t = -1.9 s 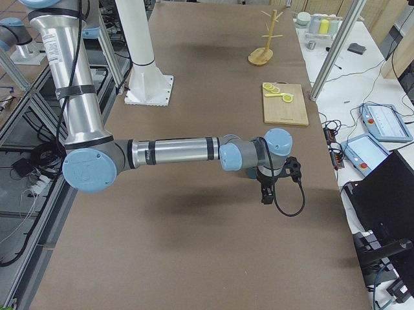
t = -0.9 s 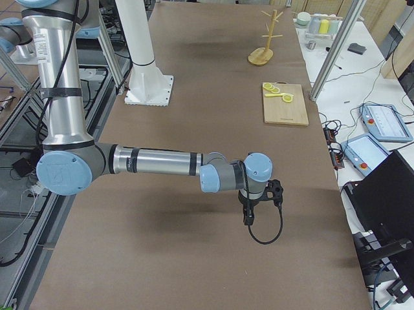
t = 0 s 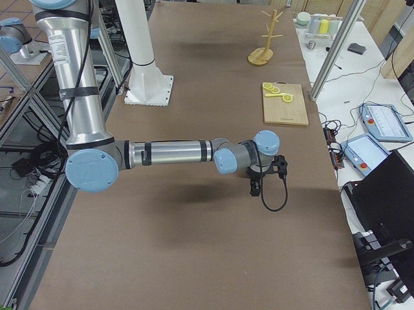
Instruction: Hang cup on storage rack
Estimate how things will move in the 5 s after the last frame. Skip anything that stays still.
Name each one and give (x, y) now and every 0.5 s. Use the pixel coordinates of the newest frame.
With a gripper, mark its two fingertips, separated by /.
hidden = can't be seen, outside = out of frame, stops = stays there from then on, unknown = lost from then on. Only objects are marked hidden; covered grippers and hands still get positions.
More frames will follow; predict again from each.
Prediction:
dark blue cup with yellow inside: (253, 169) (253, 169) (253, 167) (251, 147) (239, 119) (227, 91) (222, 80) stops
robot's left gripper: outside outside outside outside outside outside outside (241, 2)/(241, 5) (242, 24)/(239, 27) (239, 42)/(232, 45) (229, 57)/(218, 58)
robot's right gripper: (251, 171)/(253, 190) (255, 161)/(257, 178) (257, 165)/(258, 174) (256, 151)/(256, 152) (240, 113)/(240, 113) (226, 85)/(225, 86) (220, 77)/(220, 82) (227, 72)/(225, 85) (239, 92)/(237, 106) (246, 125)/(245, 141) (250, 149)/(250, 166)

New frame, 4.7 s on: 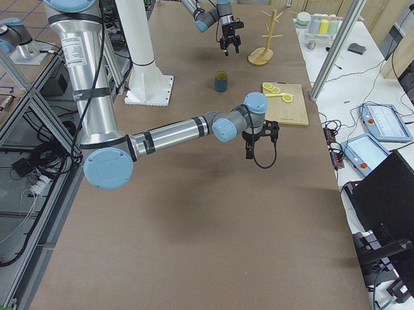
dark blue cup with yellow inside: (221, 81) (221, 81) (221, 81) (221, 81) (222, 80) (231, 72) (251, 51) (266, 35) (272, 30) (278, 24) (278, 24)
robot's left gripper: (235, 49)/(226, 52) (224, 62)/(212, 63) (222, 70)/(210, 71) (220, 74)/(210, 75) (218, 75)/(212, 76) (218, 73)/(215, 74) (240, 52)/(239, 51) (256, 34)/(257, 32) (265, 24)/(267, 21) (272, 18)/(274, 15) (271, 17)/(273, 14)
robot's right gripper: (249, 139)/(248, 156) (251, 153)/(251, 170) (250, 156)/(250, 174) stops

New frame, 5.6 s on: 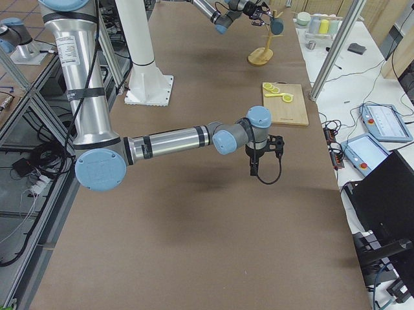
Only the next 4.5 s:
robot's left gripper: (268, 19)/(271, 14) (261, 22)/(269, 8) (248, 17)/(254, 5) (243, 9)/(245, 6) outside/(246, 5) outside/(243, 6) (228, 6)/(227, 11) (219, 6)/(217, 11) outside/(217, 4) outside/(219, 2)
robot's right gripper: (253, 157)/(253, 175) (253, 157)/(253, 174) (253, 157)/(253, 174) (255, 158)/(255, 175) (256, 160)/(256, 177) (255, 173)/(256, 191) (238, 194)/(239, 215) (231, 200)/(232, 221) (230, 200)/(232, 222) (234, 198)/(236, 219)

